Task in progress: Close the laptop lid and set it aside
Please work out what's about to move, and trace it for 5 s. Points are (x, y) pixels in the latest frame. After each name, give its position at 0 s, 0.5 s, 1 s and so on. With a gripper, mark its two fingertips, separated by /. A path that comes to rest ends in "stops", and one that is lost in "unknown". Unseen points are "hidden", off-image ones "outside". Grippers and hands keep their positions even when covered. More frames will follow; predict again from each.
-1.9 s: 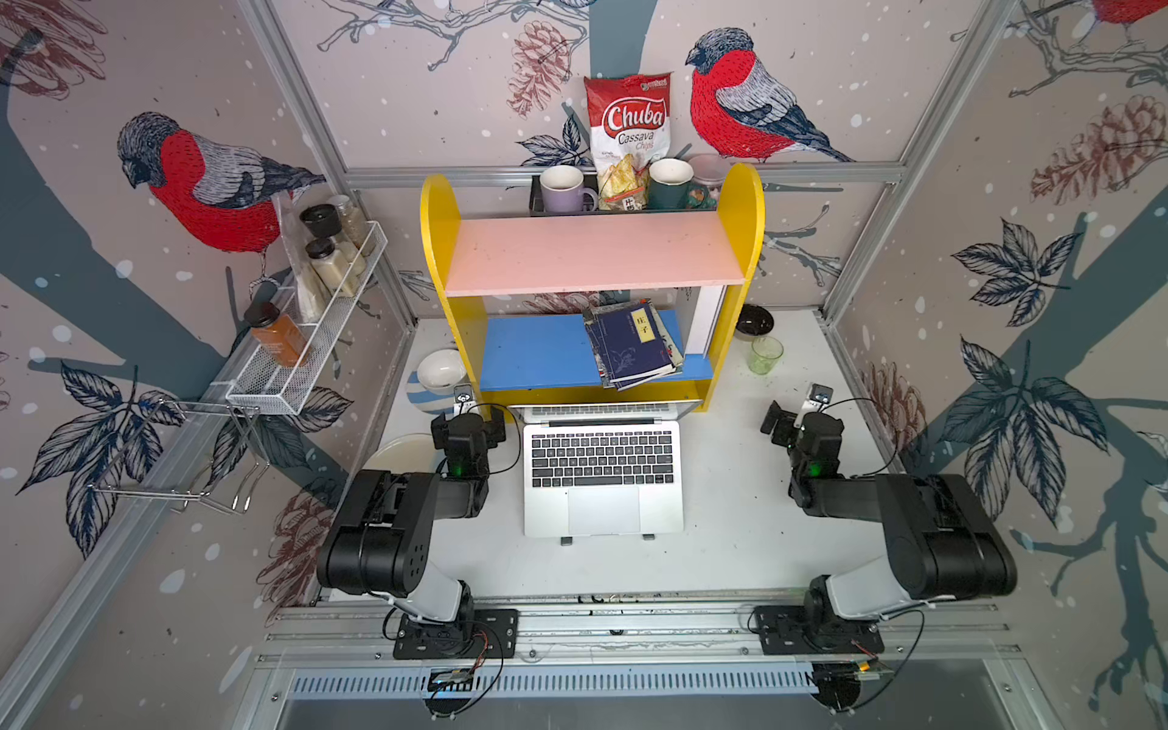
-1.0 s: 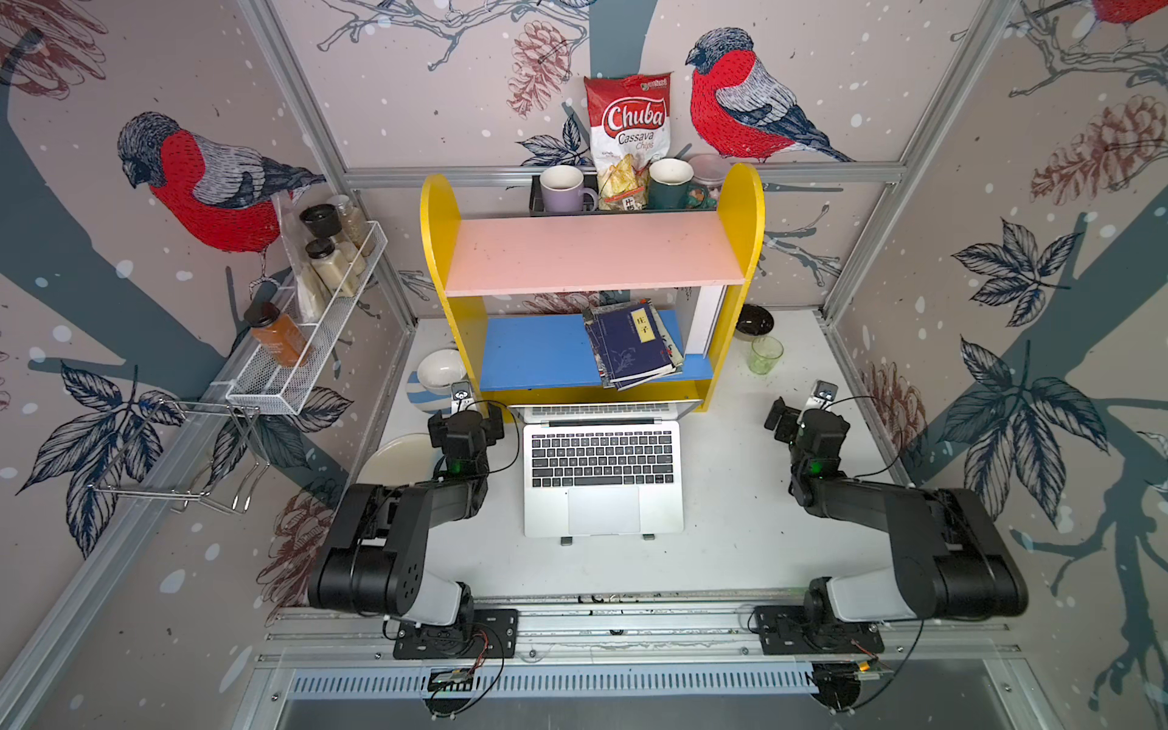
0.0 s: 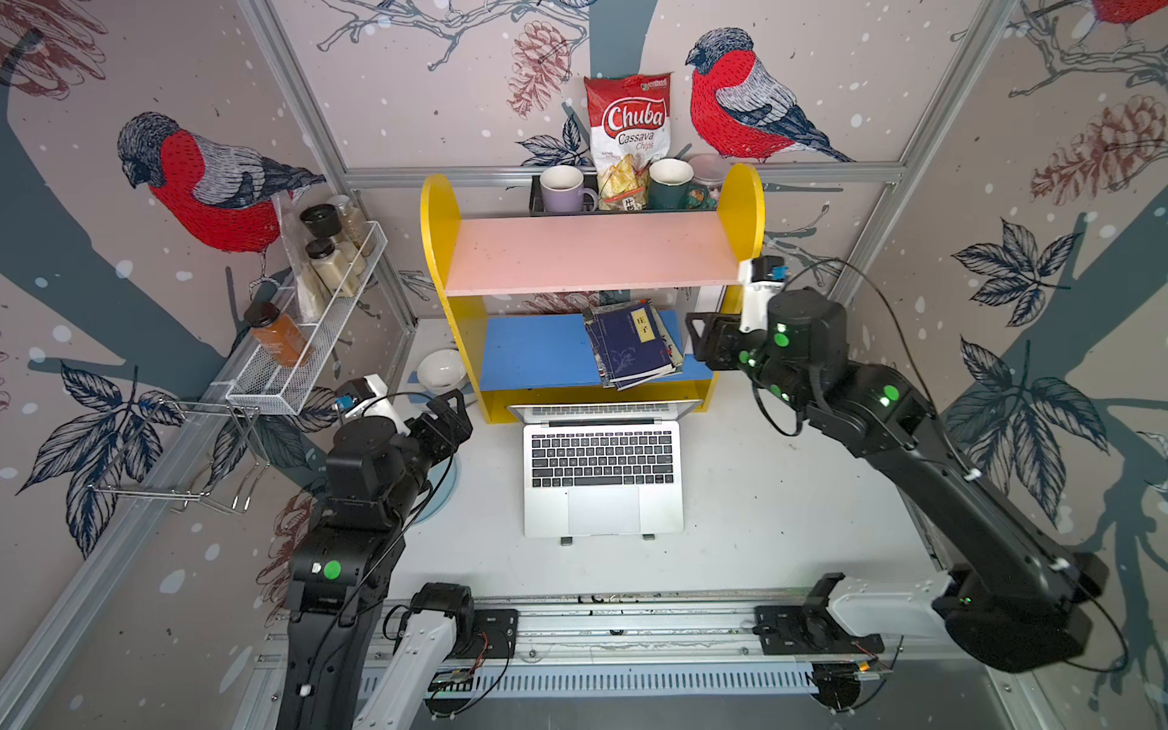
robot's left gripper: (416, 419)/(458, 392) (413, 449)/(455, 418) (421, 454)/(461, 423) (426, 455)/(465, 424) (431, 451)/(468, 421) (434, 450)/(471, 420) (437, 451)/(473, 421) (444, 439)/(479, 409) (475, 379)/(505, 349) (508, 364)/(563, 354) (485, 385)/(545, 383)
robot's right gripper: (687, 318)/(721, 319) (602, 340)/(606, 338) (597, 378)/(599, 377) (594, 391)/(596, 390) (595, 399)/(597, 398) (593, 409)/(596, 407) (588, 420)/(597, 415) (594, 394)/(626, 384) (600, 383)/(651, 368) (632, 379)/(686, 368) (645, 384)/(698, 373)

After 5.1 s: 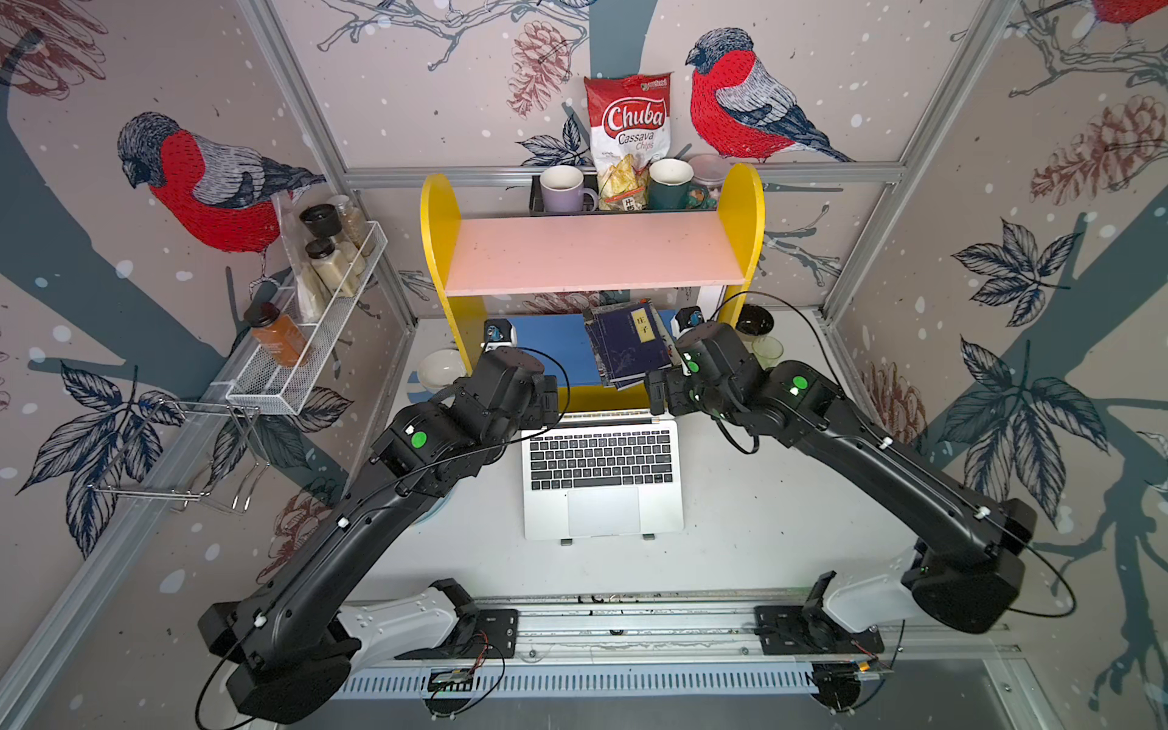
robot's left gripper: (488, 385)/(547, 384) (479, 396)/(539, 394) (482, 416)/(540, 415) (480, 437)/(537, 436) (478, 447)/(535, 445) (475, 458)/(531, 456) (474, 471)/(529, 468) (473, 481)/(528, 478) (476, 488)/(530, 484) (476, 496)/(529, 492) (475, 506)/(528, 501)
robot's right gripper: (646, 383)/(698, 372) (644, 397)/(696, 383) (647, 410)/(699, 395) (648, 417)/(700, 402) (646, 425)/(698, 409) (646, 439)/(697, 423) (647, 452)/(698, 434) (650, 465)/(700, 447) (652, 475)/(702, 458) (651, 481)/(700, 465) (651, 489)/(700, 473)

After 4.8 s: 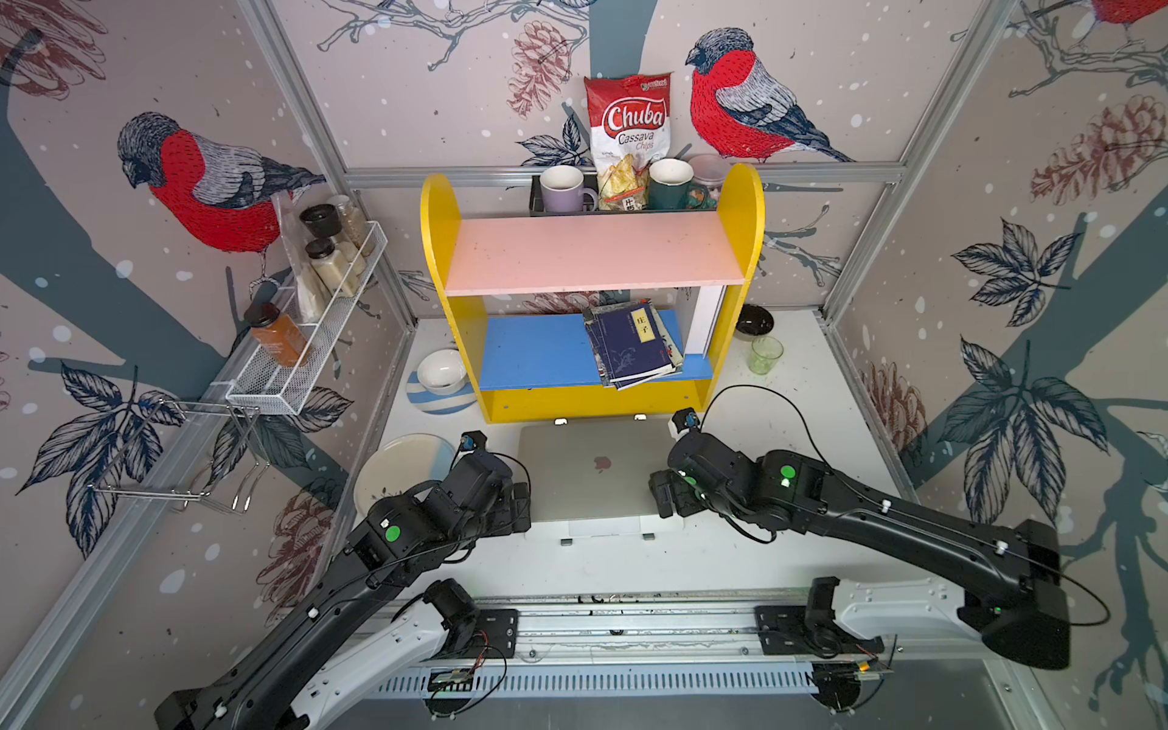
robot's left gripper: (475, 503)/(528, 498) (482, 509)/(533, 501) (489, 512)/(538, 500) (489, 520)/(537, 507) (492, 522)/(540, 509) (497, 522)/(543, 509) (499, 523)/(545, 510) (505, 518)/(549, 505) (509, 506)/(549, 496) (514, 501)/(553, 494) (526, 489)/(562, 486)
robot's right gripper: (652, 486)/(700, 470) (652, 491)/(700, 476) (652, 496)/(699, 482) (652, 501)/(699, 489) (653, 504)/(699, 492) (652, 504)/(698, 493) (650, 502)/(695, 491) (651, 501)/(695, 492) (655, 495)/(685, 492) (657, 495)/(681, 494) (656, 486)/(675, 486)

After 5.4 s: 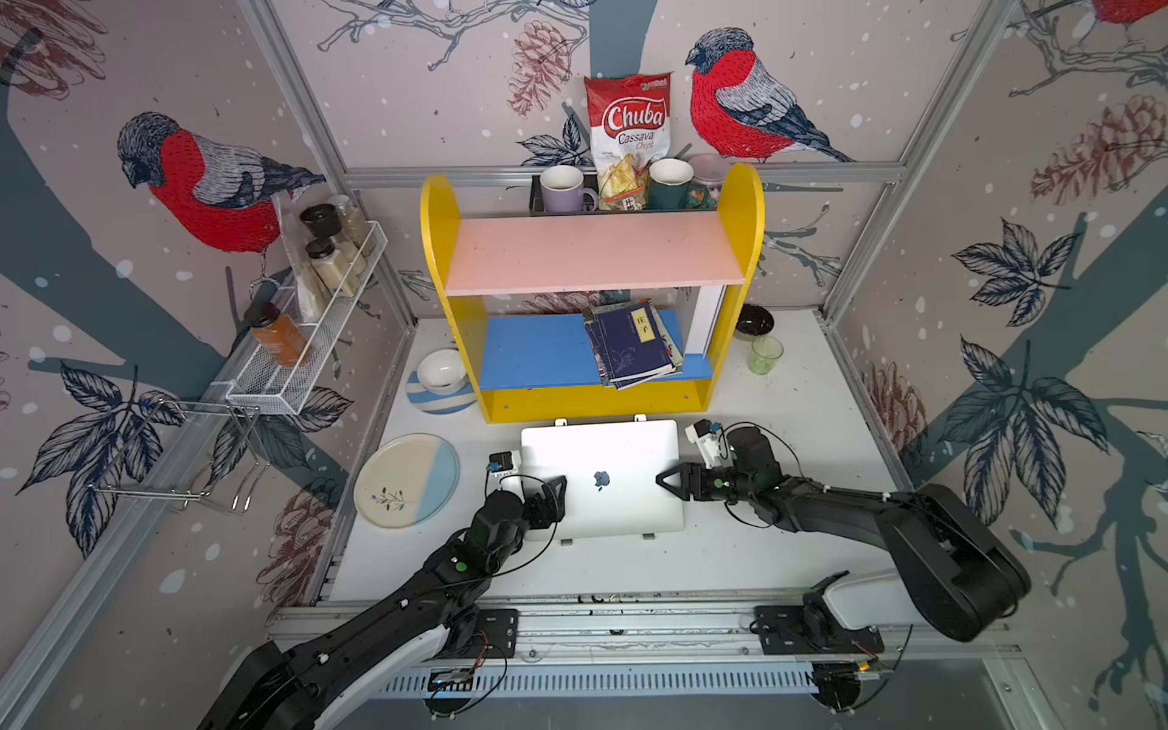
silver laptop: (602, 480) (604, 478) (606, 475) (608, 471) (610, 469) (613, 465) (619, 461) (628, 446) (637, 420) (635, 400) (631, 378)
robot's left gripper: (528, 483)/(564, 479) (532, 480)/(562, 476) (533, 476)/(562, 472) (534, 470)/(563, 466) (534, 464)/(563, 460) (537, 460)/(564, 455) (536, 458)/(563, 453) (534, 441)/(564, 436) (511, 432)/(547, 421) (535, 434)/(560, 423) (553, 412)/(562, 405)
robot's right gripper: (659, 480)/(673, 481) (658, 471)/(665, 473) (658, 462)/(663, 463) (659, 456)/(666, 458) (658, 456)/(666, 459) (659, 450)/(664, 453) (661, 447)/(662, 449) (676, 434)/(676, 436) (695, 398)/(694, 400) (691, 384)/(690, 387) (692, 361)/(690, 365)

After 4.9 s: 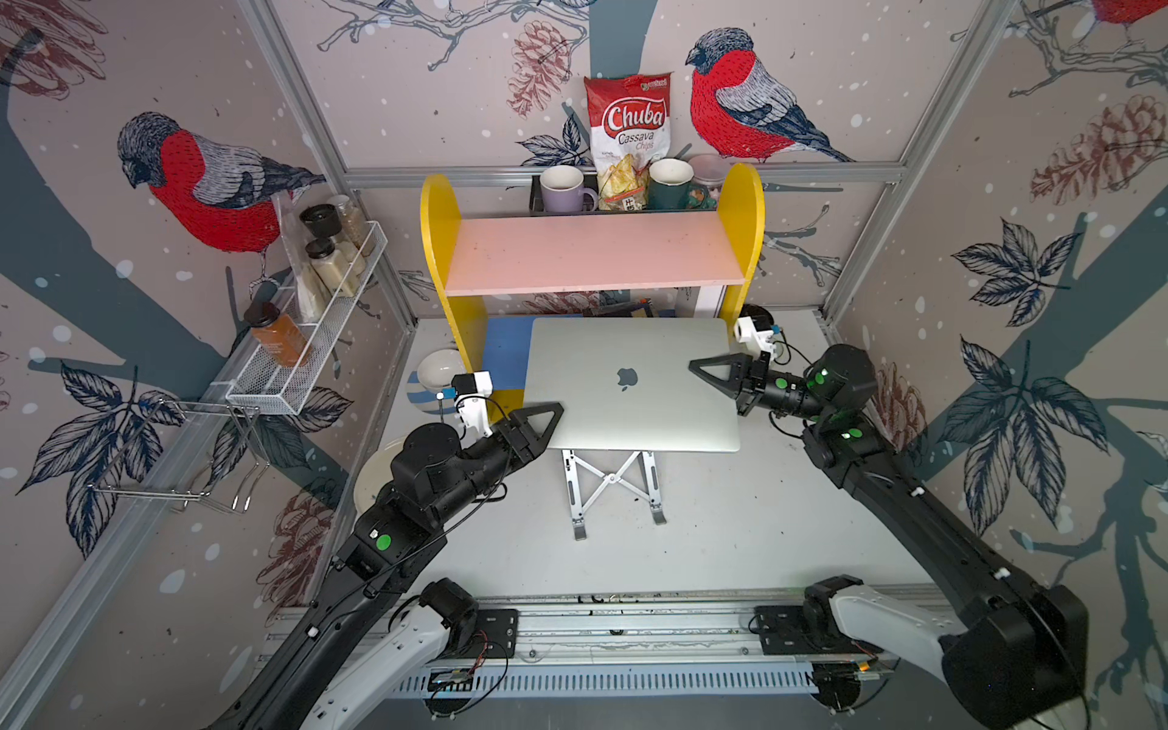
silver laptop: (631, 385) (631, 349) (615, 323) (609, 323) (606, 320) (601, 316) (594, 308) stops
robot's left gripper: (549, 417)/(562, 408) (556, 375)/(557, 372) (540, 349)/(540, 344) (533, 343)/(532, 337) (531, 337)/(530, 332) (526, 331)/(525, 326) (519, 323)/(518, 318) (516, 312)/(515, 307) stops
robot's right gripper: (690, 366)/(689, 370) (695, 338)/(693, 342) (678, 309)/(676, 314) (670, 297)/(670, 312) (670, 283)/(670, 309) (668, 274)/(668, 307) (666, 260)/(662, 298) (663, 253)/(659, 293) (666, 258)/(662, 296) (675, 277)/(676, 316) (678, 300)/(680, 339)

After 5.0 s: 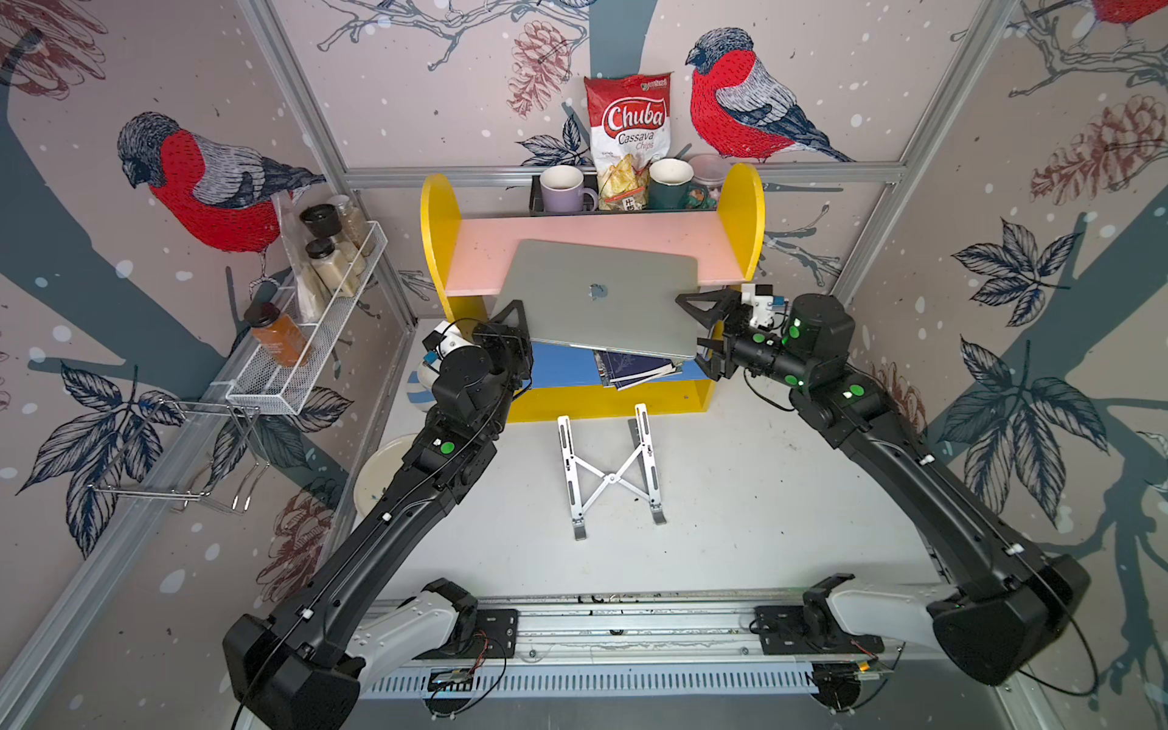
silver laptop: (595, 299) (595, 299) (597, 294) (601, 283) (604, 276) (604, 276) (600, 274) (597, 270) (604, 265) (608, 258) (601, 252)
robot's left gripper: (519, 307)/(517, 301) (519, 307)/(517, 301) (518, 308)/(516, 302) (527, 303)/(525, 297) (533, 297)/(532, 291) (533, 300)/(522, 273) (515, 324)/(503, 297) (530, 315)/(524, 294) (536, 298)/(535, 294) (538, 289)/(537, 285) (531, 283)/(529, 278)
robot's right gripper: (678, 300)/(680, 339) (680, 316)/(682, 336) (682, 319)/(683, 323) (690, 298)/(690, 302) (693, 288)/(693, 292) (692, 287)/(691, 292) (689, 286)/(689, 290) (687, 280)/(687, 284) (686, 279)/(686, 283) (679, 273)/(679, 279) (672, 264)/(672, 271)

